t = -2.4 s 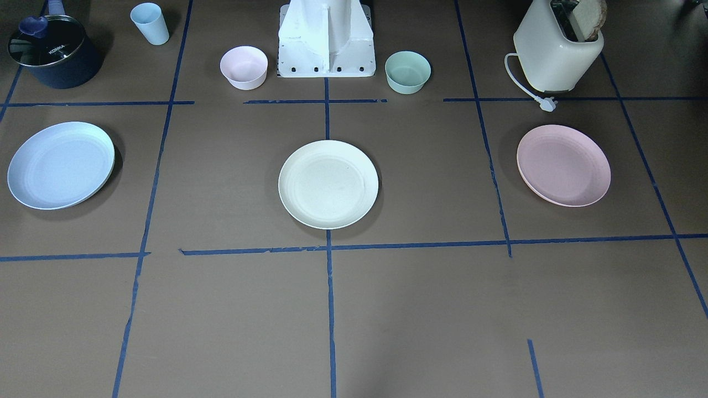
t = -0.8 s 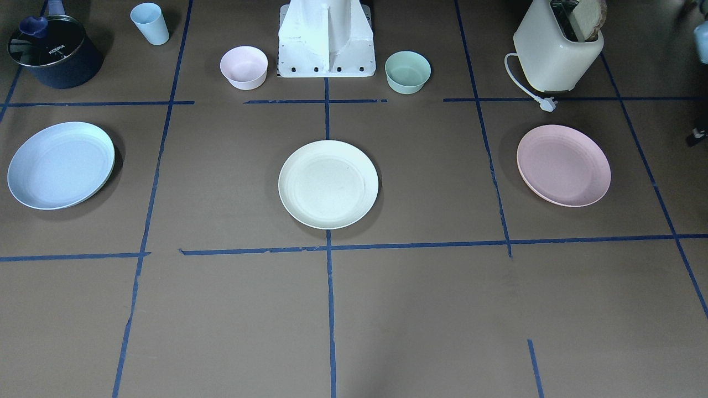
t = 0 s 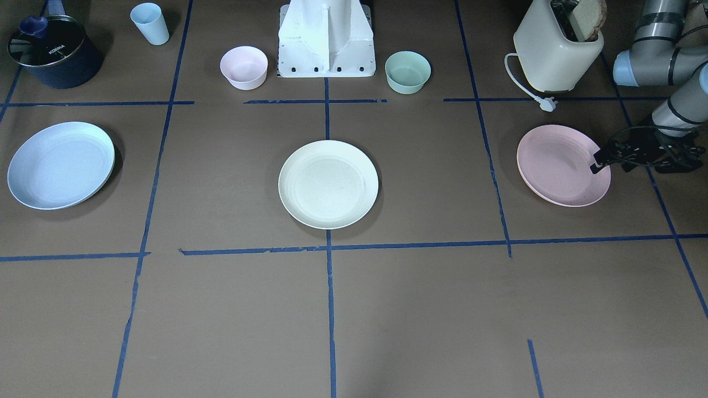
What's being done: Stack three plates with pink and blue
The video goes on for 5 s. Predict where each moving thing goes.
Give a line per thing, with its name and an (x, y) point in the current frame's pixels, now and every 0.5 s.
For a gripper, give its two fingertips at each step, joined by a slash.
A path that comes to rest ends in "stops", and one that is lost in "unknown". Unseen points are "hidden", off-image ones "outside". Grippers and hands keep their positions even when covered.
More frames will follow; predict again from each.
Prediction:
pink plate: (563, 166) (562, 166) (503, 172) (437, 178) (371, 185) (338, 180) (329, 181) stops
robot's left gripper: (621, 170)/(591, 172) (603, 172)/(591, 172) (585, 167)/(583, 167) (531, 174)/(529, 174) (421, 179)/(419, 179) (380, 169)/(378, 169) (385, 172)/(367, 173) (501, 188)/(465, 184) (657, 165)/(620, 155) outside/(692, 122) outside/(704, 110)

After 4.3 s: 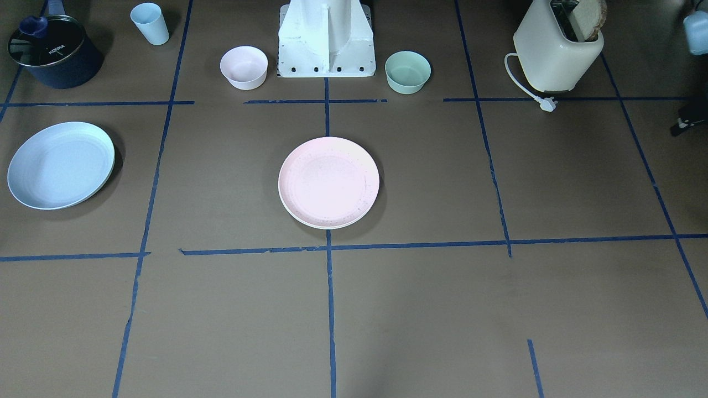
light blue plate: (61, 166) (61, 166) (60, 166) (59, 165) (60, 163) (82, 161) (153, 177) (214, 180) (275, 181) (329, 181) (329, 181)
robot's left gripper: outside/(670, 134) outside/(703, 112) stops
robot's right gripper: outside outside outside (15, 168)/outside (13, 171)/(7, 172) (28, 165)/(26, 165) (92, 179)/(91, 179) (227, 188)/(225, 188) (282, 174)/(278, 175) (281, 174)/(259, 177) (218, 198)/(176, 204)

